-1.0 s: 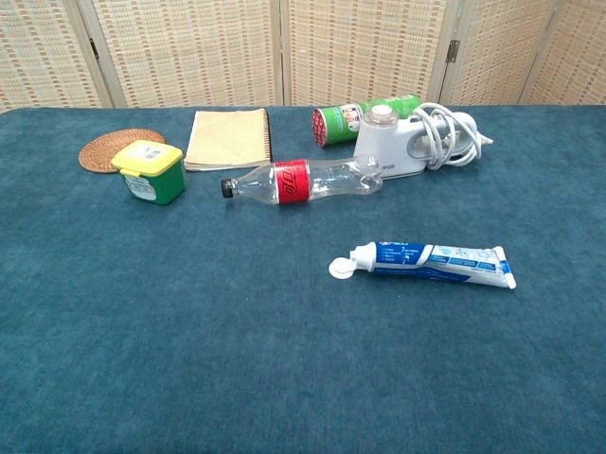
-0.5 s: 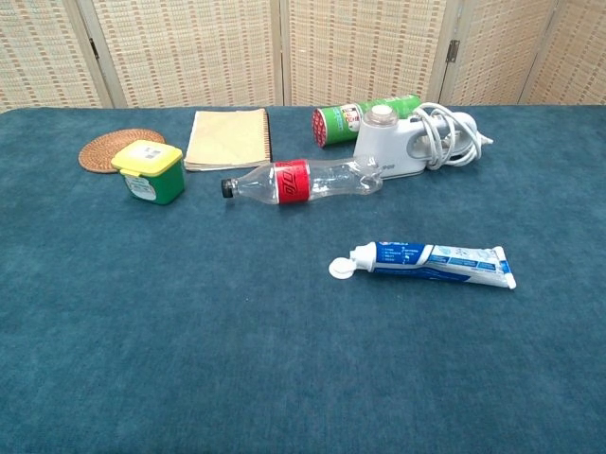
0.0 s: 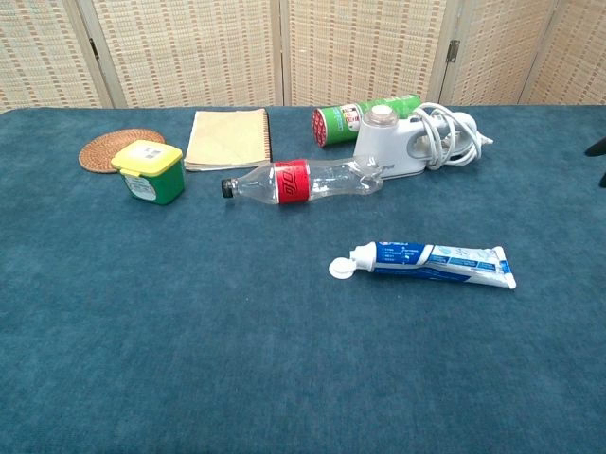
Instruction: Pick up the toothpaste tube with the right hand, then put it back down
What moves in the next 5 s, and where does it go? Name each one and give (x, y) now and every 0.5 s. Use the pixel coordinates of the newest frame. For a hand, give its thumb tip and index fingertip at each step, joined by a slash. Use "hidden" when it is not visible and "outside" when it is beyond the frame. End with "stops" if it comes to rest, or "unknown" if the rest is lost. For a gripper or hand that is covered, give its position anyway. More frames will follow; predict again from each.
blue and white toothpaste tube: (429, 264) (429, 264) (429, 264) (429, 264) (427, 260) (398, 233) (314, 209) (238, 192) (199, 159) (184, 140) (178, 156)
left robot hand: outside outside outside outside outside outside (0, 0)/(53, 35) (0, 0)/(108, 27) (4, 0)/(139, 18) (21, 0)/(154, 14) (38, 0)/(162, 12)
right robot hand: (601, 185)/(586, 153) (505, 249)/(461, 193) (449, 271)/(411, 226) (433, 273)/(405, 239) (425, 269)/(407, 239) (399, 243)/(386, 208) (326, 223)/(317, 185) (252, 211)/(249, 170) (210, 178)/(215, 138) (193, 161)/(202, 120) (180, 176)/(186, 135)

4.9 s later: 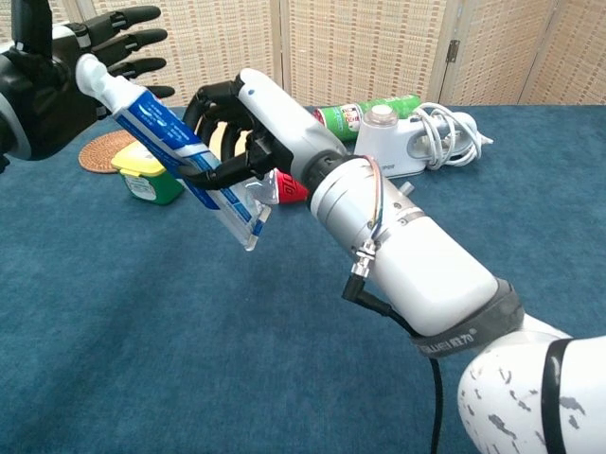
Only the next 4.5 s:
blue and white toothpaste tube: (179, 151) (175, 177) (187, 192) (187, 197) (190, 202) (199, 209) (255, 221) (326, 246) (343, 260) (344, 260)
left robot hand: (31, 0)/(159, 12) (63, 0)/(173, 13) (135, 9)/(201, 38) (150, 37)/(215, 52) (164, 68)/(225, 68) (162, 72)/(220, 70) (103, 16)/(171, 39) (64, 7)/(136, 39) (47, 14)/(114, 42) (28, 141)/(34, 60)
right robot hand: (181, 172)/(187, 131) (174, 193)/(180, 154) (185, 205)/(188, 167) (186, 211)/(188, 170) (187, 215)/(189, 175) (194, 220)/(196, 183) (253, 230)/(246, 196) (327, 254)/(310, 225) (368, 232)/(323, 170) (495, 175)/(448, 95)

